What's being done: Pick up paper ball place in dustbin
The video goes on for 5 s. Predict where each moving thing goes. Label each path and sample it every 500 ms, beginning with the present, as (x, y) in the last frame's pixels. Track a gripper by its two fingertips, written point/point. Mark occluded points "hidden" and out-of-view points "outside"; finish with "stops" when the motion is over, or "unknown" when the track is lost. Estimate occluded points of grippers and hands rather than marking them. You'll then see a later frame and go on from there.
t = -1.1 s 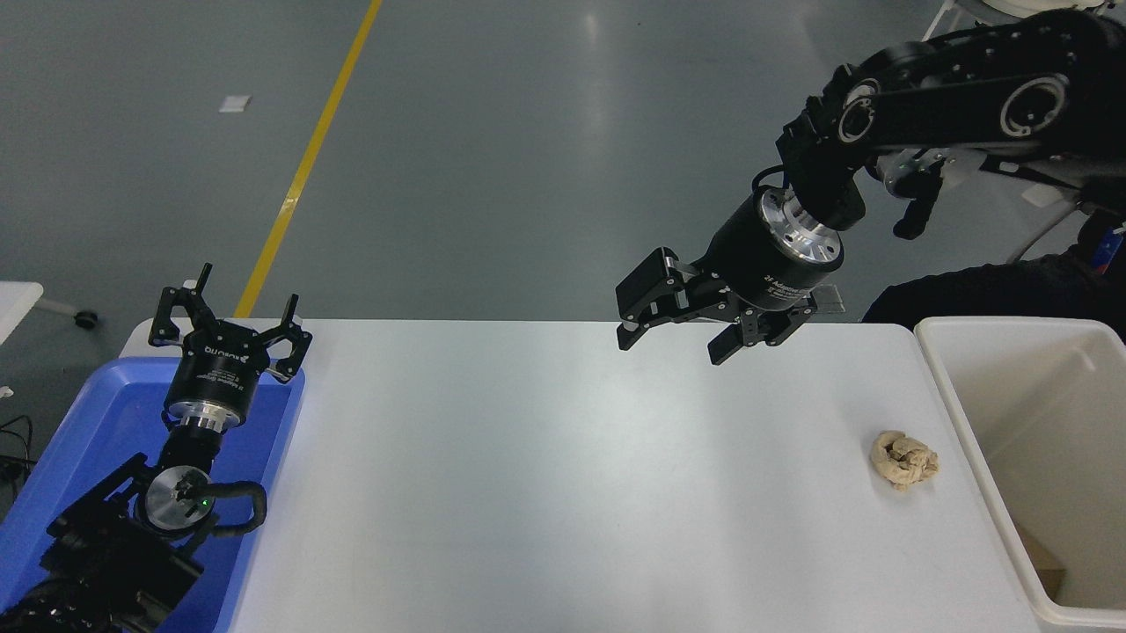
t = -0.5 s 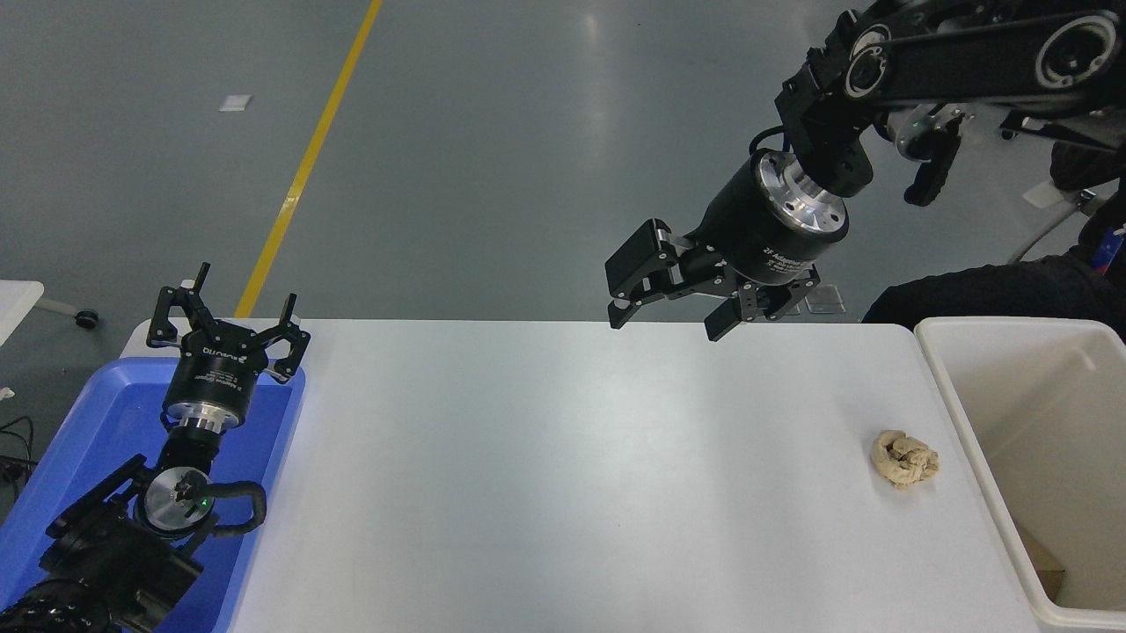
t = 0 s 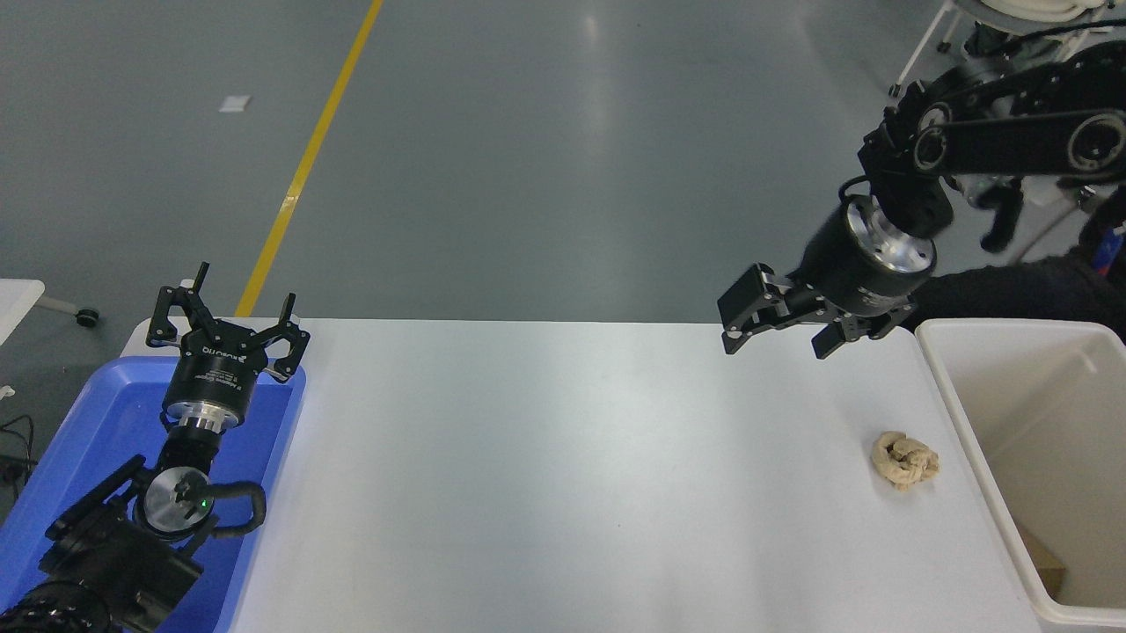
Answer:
crumpled paper ball: (904, 459) (904, 459) (904, 459) (904, 457) (903, 433) (917, 337) (931, 285) (1025, 273) hidden (1068, 438) (1038, 463)
robot's right gripper: (738, 345)/(820, 349) (859, 398)/(934, 404) (876, 435)/(947, 441) (898, 453)/(915, 455) (904, 438)/(904, 438) (930, 333)/(930, 333) (939, 271)/(939, 271) (1042, 263)/(1042, 263) outside (1091, 414)/(1091, 414) (1027, 435)/(1093, 484)

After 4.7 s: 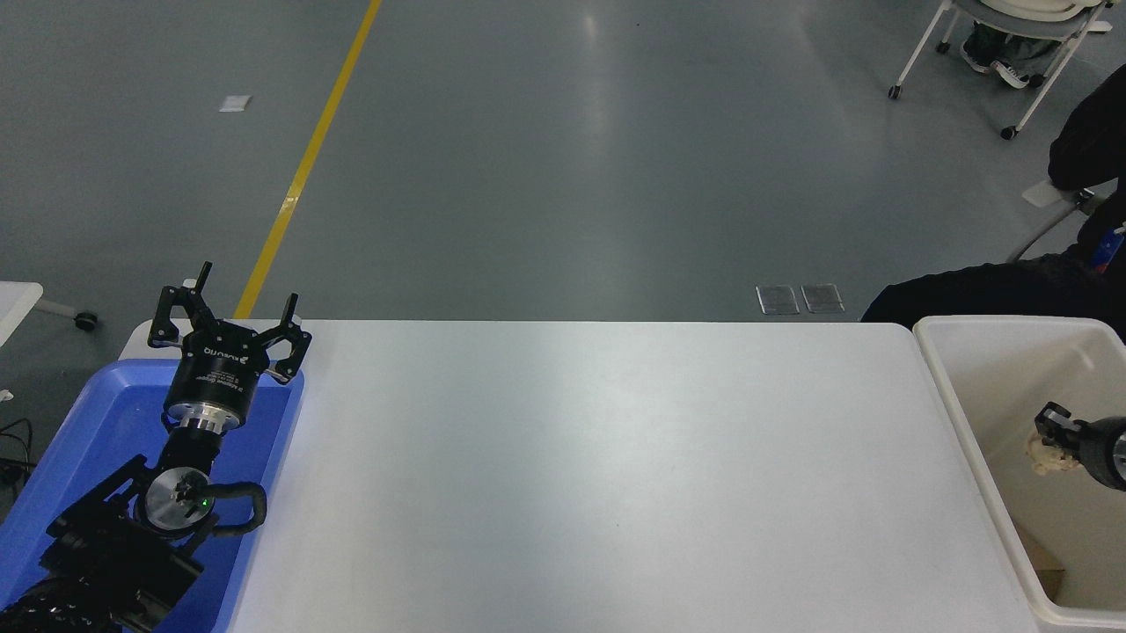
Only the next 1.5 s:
crumpled paper ball: (1054, 452) (1028, 471) hidden hidden
robot's right gripper: (1063, 442)/(1063, 442) (1027, 431)/(1092, 481) (995, 372)/(1062, 412) (839, 352)/(919, 369)

